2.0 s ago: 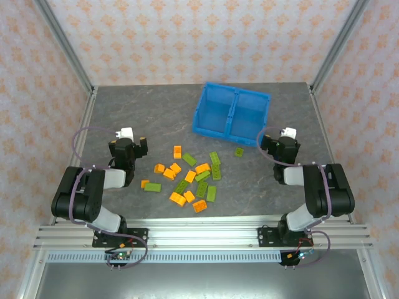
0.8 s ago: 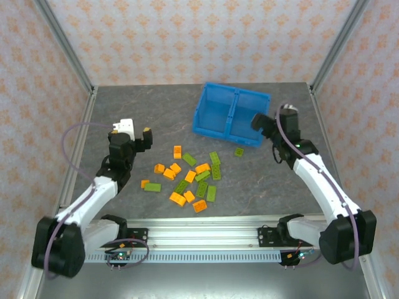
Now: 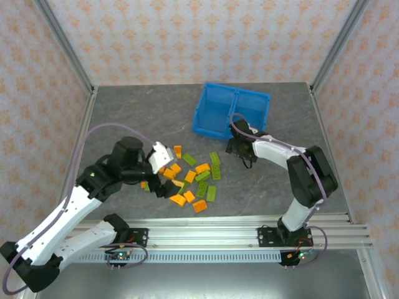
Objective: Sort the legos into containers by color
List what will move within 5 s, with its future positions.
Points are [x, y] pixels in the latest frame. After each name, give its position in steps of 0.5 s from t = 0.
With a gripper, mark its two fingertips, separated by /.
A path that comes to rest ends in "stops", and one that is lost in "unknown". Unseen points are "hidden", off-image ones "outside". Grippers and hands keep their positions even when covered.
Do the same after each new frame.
robot's left gripper: [173, 161]/[183, 183] [174, 170]/[182, 193] [163, 161]/[176, 184] [162, 159]/[175, 182] [162, 159]/[175, 182] [162, 159]/[176, 183] [167, 162]/[178, 185] [168, 164]/[178, 188] [166, 163]/[177, 187] [159, 156]/[174, 179] [158, 154]/[174, 176]
robot's right gripper: [233, 149]/[250, 154] [235, 151]/[242, 153] [239, 121]/[247, 124] [243, 115]/[249, 118] [242, 114]/[250, 117] [223, 137]/[235, 138] [212, 176]/[224, 175] [215, 177]/[222, 177] [224, 150]/[230, 151] [248, 107]/[253, 109] [242, 109]/[249, 113]

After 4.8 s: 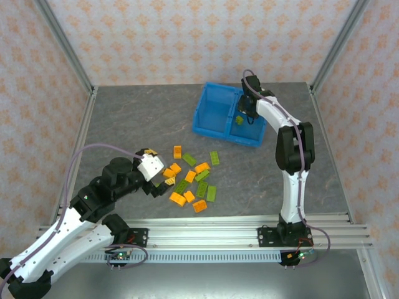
long green brick: [214, 158] [214, 158] [214, 158] [214, 158] hidden hidden hidden hidden [246, 127] stops
robot's left gripper: [158, 155]/[174, 177] [158, 154]/[174, 175] [157, 154]/[174, 175] [156, 154]/[172, 175] [157, 155]/[173, 176] [160, 157]/[174, 180] [160, 157]/[174, 181] [160, 157]/[174, 181] [160, 157]/[174, 180] [159, 157]/[174, 180] [168, 166]/[177, 191]
robot's right gripper: [243, 109]/[248, 111] [243, 106]/[252, 110] [219, 139]/[231, 140] [208, 157]/[222, 155] [212, 159]/[219, 158] [217, 147]/[222, 147] [249, 103]/[254, 104] [244, 115]/[253, 119] [234, 113]/[245, 116] [207, 168]/[220, 173] [199, 173]/[210, 177]

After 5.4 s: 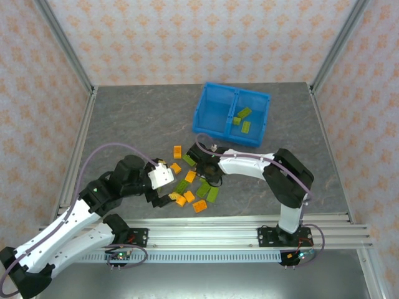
long green brick: [204, 176] hidden hidden hidden hidden [252, 116] [252, 116] [252, 116] [252, 116] hidden hidden
robot's left gripper: [169, 169]/[177, 194] [168, 168]/[176, 193] [161, 161]/[173, 185] [159, 159]/[173, 183] [161, 160]/[173, 184] [164, 162]/[176, 185] [172, 172]/[178, 198] [173, 173]/[177, 200] [173, 174]/[177, 200] [171, 171]/[177, 198] [163, 161]/[176, 184]
robot's right gripper: [203, 173]/[208, 175] [212, 159]/[215, 160] [249, 98]/[253, 100] [247, 107]/[253, 110] [247, 104]/[258, 109] [221, 175]/[234, 178] [207, 194]/[220, 195] [206, 196]/[218, 197] [214, 194]/[220, 194] [230, 144]/[236, 146] [245, 111]/[252, 113]

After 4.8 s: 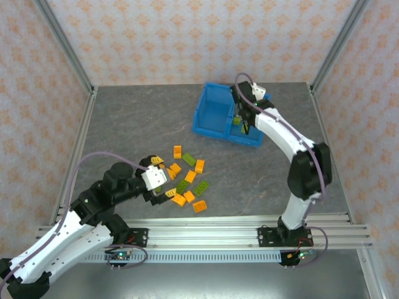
long orange brick: [178, 152] [178, 152] [178, 152] [178, 152] [178, 152] [178, 152] hidden hidden [212, 119] stops
robot's left gripper: [164, 163]/[175, 188] [160, 156]/[176, 177] [159, 149]/[179, 156] [168, 154]/[184, 154] [172, 148]/[184, 148] [174, 151]/[179, 151] [189, 123]/[194, 123] [212, 108]/[216, 109] [208, 102]/[220, 104] [192, 152]/[204, 154] [196, 165]/[208, 168]
robot's right gripper: [245, 109]/[250, 111] [243, 113]/[253, 116] [223, 132]/[238, 134] [215, 154]/[230, 157] [216, 164]/[231, 166] [217, 165]/[231, 167] [225, 159]/[240, 162] [232, 149]/[247, 153] [234, 148]/[249, 153] [233, 158]/[249, 162] [233, 158]/[249, 164]

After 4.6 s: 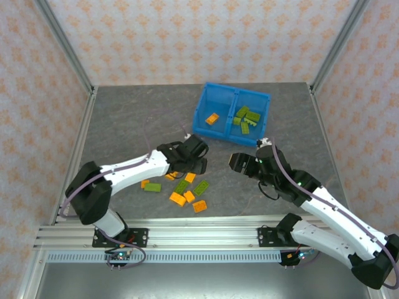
long green brick: [201, 188] [201, 188] [201, 188] [201, 188] [201, 188] [201, 188] [201, 188] [201, 188] [205, 192] [210, 196] [212, 198]
robot's left gripper: [189, 162]/[202, 165] [196, 166]/[208, 168] [197, 167]/[204, 169] [204, 127]/[211, 129] [211, 98]/[217, 99] [211, 99]/[222, 100] [170, 126]/[183, 128] [182, 169]/[194, 173] [187, 174]/[197, 179] [190, 172]/[196, 175] [205, 106]/[211, 108]

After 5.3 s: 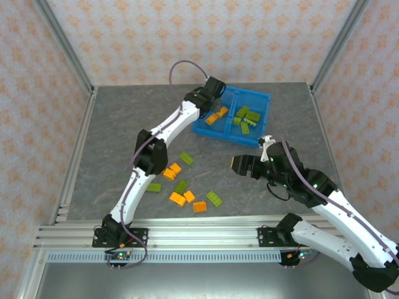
small orange brick: hidden hidden hidden [160, 169] hidden hidden hidden hidden hidden hidden [213, 111]
robot's left gripper: [208, 101]/[214, 102] [203, 99]/[216, 101] [168, 127]/[183, 128] [152, 159]/[167, 158] [153, 167]/[167, 165] [151, 172]/[163, 170] [153, 166]/[161, 164] [195, 124]/[204, 125] [209, 100]/[219, 103] [202, 104]/[216, 108] [163, 126]/[185, 140]
robot's right gripper: [234, 161]/[251, 162] [236, 160]/[252, 162] [226, 156]/[242, 158] [220, 156]/[236, 158] [219, 156]/[236, 159] [210, 166]/[225, 167] [210, 165]/[226, 166] [230, 149]/[247, 153] [243, 152]/[259, 157] [242, 154]/[258, 159] [217, 182]/[235, 182]

